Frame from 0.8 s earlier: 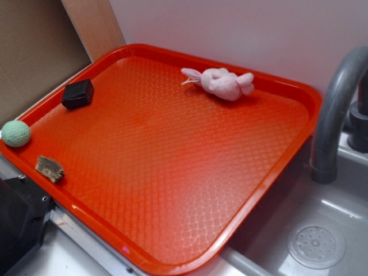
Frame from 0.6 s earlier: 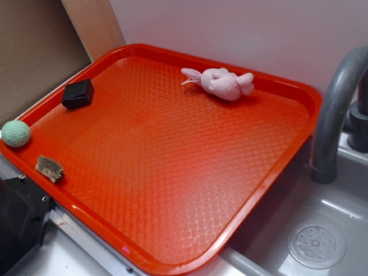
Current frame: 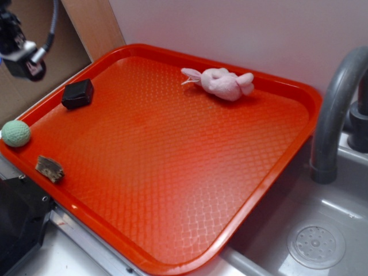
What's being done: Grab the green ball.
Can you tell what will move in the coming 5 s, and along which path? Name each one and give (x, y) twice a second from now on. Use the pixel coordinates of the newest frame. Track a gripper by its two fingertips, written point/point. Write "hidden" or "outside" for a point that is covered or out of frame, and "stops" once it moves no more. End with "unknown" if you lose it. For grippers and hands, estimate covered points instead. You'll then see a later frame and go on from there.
green ball: (16, 133) (16, 133) (15, 133) (19, 129) (32, 122) (43, 113) (44, 109) (42, 109) (43, 110) (43, 106) (40, 100)
black robot gripper: (29, 76)/(0, 62) (37, 118)/(0, 103) (33, 143)/(0, 126) (30, 137)/(0, 122) (30, 130)/(0, 116) (30, 125)/(3, 113) (30, 124)/(8, 113) (43, 123)/(16, 108) (59, 123)/(28, 104) (63, 119)/(32, 100) (60, 112)/(29, 92)

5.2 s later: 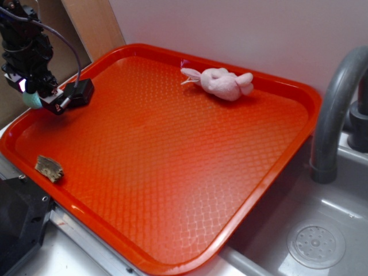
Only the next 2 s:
green ball: (35, 97) (34, 97) (35, 97) (34, 96) (33, 86)
black robot gripper: (54, 112)/(20, 90) (52, 112)/(18, 92) (49, 109)/(21, 94) (47, 108)/(22, 92) (47, 95)/(20, 79)

